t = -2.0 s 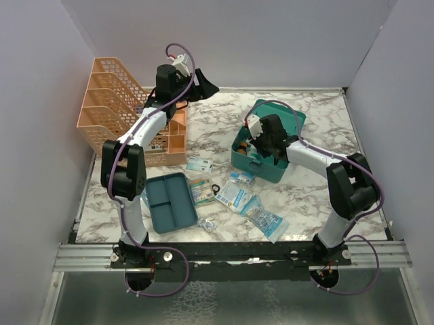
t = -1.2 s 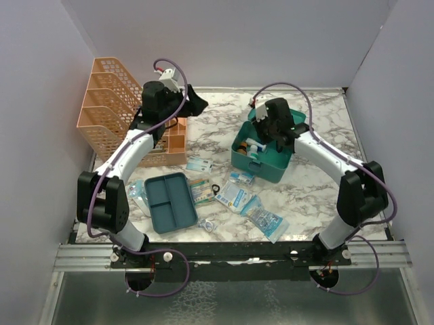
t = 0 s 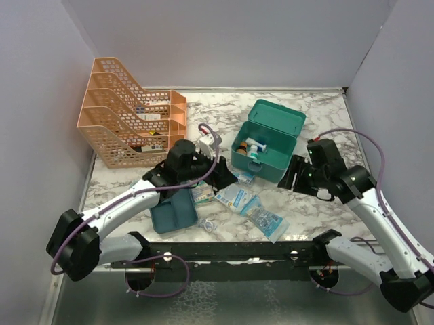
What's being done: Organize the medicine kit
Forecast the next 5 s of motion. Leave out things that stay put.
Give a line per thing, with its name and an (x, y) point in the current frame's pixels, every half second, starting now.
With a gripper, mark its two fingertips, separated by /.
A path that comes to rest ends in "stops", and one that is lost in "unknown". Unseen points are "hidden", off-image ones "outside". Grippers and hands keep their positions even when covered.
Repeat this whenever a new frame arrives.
clear and blue zip bag: (264, 219) (264, 219) (264, 219) (264, 218) (262, 211) (253, 182) (257, 183) (251, 174) (252, 174) (256, 168) (268, 144)
robot's left gripper: (226, 170)/(238, 179) (241, 203)/(247, 208) (243, 207)/(247, 210) (246, 207)/(248, 209) (250, 198)/(251, 199) (246, 179)/(246, 179) (237, 174)/(237, 174) (237, 164)/(237, 165) (238, 164)/(238, 164) (233, 145)/(240, 166) (215, 125)/(237, 138)
robot's right gripper: (280, 184)/(293, 189) (282, 185)/(293, 192) (282, 182)/(293, 187) (282, 185)/(292, 190) (278, 179)/(289, 181) (265, 174)/(275, 162) (257, 178)/(260, 159) (254, 185)/(254, 168) (252, 180)/(253, 172) (254, 169)/(254, 168) (268, 136)/(269, 136)

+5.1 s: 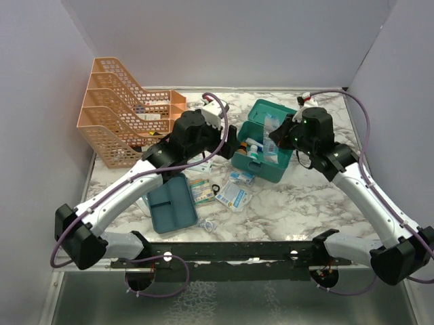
clear and blue zip bag: (271, 138) (276, 144) (279, 152) (281, 158) (277, 162) (275, 162) stops
robot's left gripper: (217, 131)/(238, 141) (215, 135)/(234, 137) (217, 123)/(237, 126) (213, 122)/(232, 126) (212, 121)/(231, 125) (210, 120)/(230, 125) (210, 117)/(230, 122) (210, 119)/(230, 123) (213, 121)/(232, 126) stops
robot's right gripper: (271, 134)/(272, 134) (279, 139)/(280, 139) (282, 144)/(283, 145) (285, 156)/(286, 156) (283, 161)/(284, 161) (276, 158)/(285, 161) (273, 153)/(279, 155) (274, 156)/(284, 158) (273, 161)/(275, 161) (276, 157)/(276, 158) (280, 165)/(282, 166)

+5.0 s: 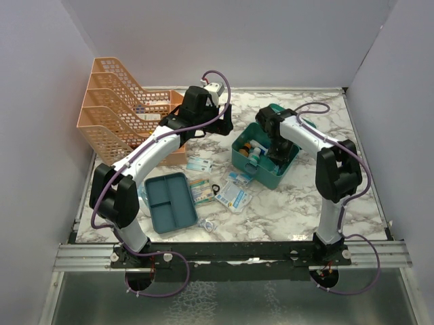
robot's left gripper: (213, 121)/(232, 126) (213, 121)/(232, 126) (213, 121)/(232, 126) (243, 119)/(260, 129) (264, 137)/(281, 144) (268, 158)/(280, 161) (273, 162)/(273, 162) (273, 164)/(273, 165) (272, 161)/(272, 161) (274, 167)/(275, 167) (273, 171)/(273, 171)
robot's right gripper: (280, 165)/(282, 166) (270, 153)/(278, 157) (268, 151)/(276, 154) (274, 140)/(282, 143) (321, 130)/(328, 135) (319, 144)/(326, 149) (320, 145)/(325, 149) (320, 145)/(325, 149) (309, 146)/(317, 152) (307, 152)/(312, 157) (305, 154)/(311, 158)

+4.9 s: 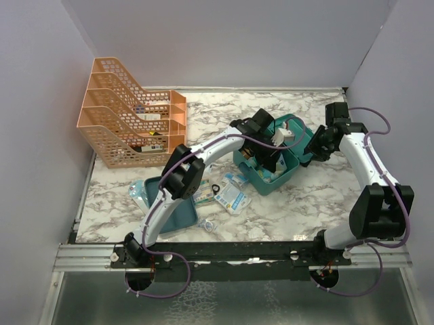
robot's left gripper: (275, 171)/(275, 171) (269, 157)/(274, 165) (268, 156)/(271, 160) (266, 161)/(267, 162) (268, 155)/(271, 159) (267, 166)/(268, 166) (267, 165)/(268, 166) (253, 132)/(264, 141) (190, 99)/(217, 108) (178, 94)/(209, 103) (173, 84)/(206, 91)
robot's right gripper: (305, 154)/(311, 158) (305, 153)/(312, 157) (305, 152)/(311, 156) (305, 151)/(311, 155) (305, 150)/(311, 155) (308, 143)/(313, 148) (311, 136)/(316, 140) (299, 127)/(307, 131) (244, 155)/(254, 154) (222, 199)/(232, 193) (222, 207)/(228, 201)

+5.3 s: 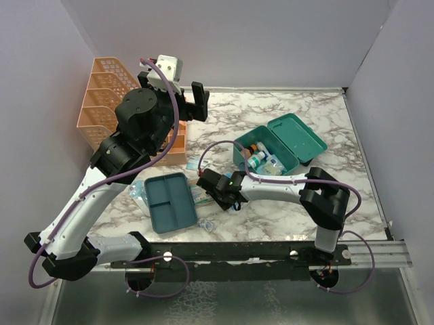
white and blue gauze packet: (231, 198) (222, 191) (240, 162) (262, 150) (271, 158) (272, 166) stops
robot's left gripper: (174, 85)/(207, 91) (170, 83)/(203, 88) (168, 83)/(201, 86) (188, 103)/(216, 105) (199, 131)/(222, 134) (203, 126)/(224, 131) (203, 121)/(224, 126) (203, 121)/(224, 126) (201, 127)/(222, 131) (197, 139)/(217, 141) (187, 168)/(206, 168)
robot's right gripper: (224, 204)/(227, 202) (217, 195)/(218, 195) (224, 162)/(225, 161) (262, 140)/(262, 140) (262, 156)/(263, 155) (263, 167)/(264, 167) (265, 174)/(266, 173) (259, 160)/(264, 158) (259, 169)/(266, 167) (258, 161)/(265, 160) (247, 136)/(254, 137)

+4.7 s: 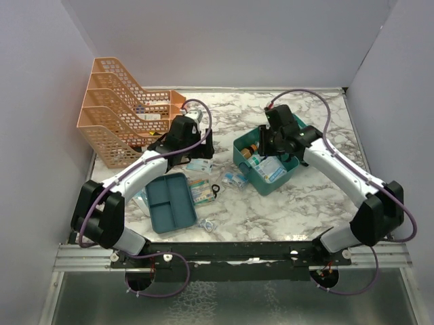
clear packet of bandages: (201, 192) (201, 192) (201, 192) (201, 192) (202, 191) (202, 189) (207, 175) (219, 141) (226, 130) (227, 130) (237, 129)
robot's left gripper: (193, 149)/(213, 150) (187, 177)/(205, 176) (182, 180)/(197, 177) (178, 172)/(193, 167) (174, 169)/(190, 163) (174, 169)/(189, 163) (176, 164)/(196, 159) (202, 147)/(216, 145) (220, 137)/(224, 138) (223, 136)/(224, 136) (232, 133)/(233, 133)
robot's right gripper: (259, 152)/(267, 151) (240, 133)/(247, 134) (223, 150)/(230, 151) (207, 187)/(215, 187) (203, 187)/(212, 187) (207, 189)/(209, 189) (208, 172)/(208, 172) (228, 137)/(228, 137) (232, 134)/(232, 134) (234, 131)/(238, 133) (267, 129)/(275, 132)

